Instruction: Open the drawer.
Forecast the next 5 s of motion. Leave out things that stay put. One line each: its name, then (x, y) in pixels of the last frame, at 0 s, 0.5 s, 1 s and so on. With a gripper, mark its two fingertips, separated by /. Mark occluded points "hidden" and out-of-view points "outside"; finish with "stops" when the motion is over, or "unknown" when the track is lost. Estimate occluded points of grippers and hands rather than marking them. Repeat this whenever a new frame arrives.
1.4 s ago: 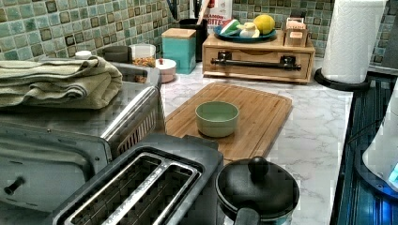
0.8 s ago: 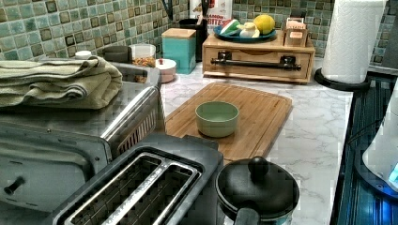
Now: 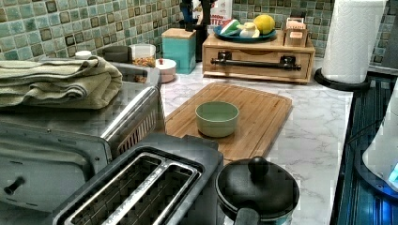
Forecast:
black robot gripper: (189, 30)/(206, 25) (206, 36)/(217, 28) (231, 37)/(239, 30) (245, 51)/(248, 40) (246, 59)/(249, 47) (247, 59)/(250, 48) (247, 60)/(250, 49) (247, 61)/(250, 51) (252, 70)/(255, 58) (257, 78)/(260, 66) (256, 78)/(259, 68)

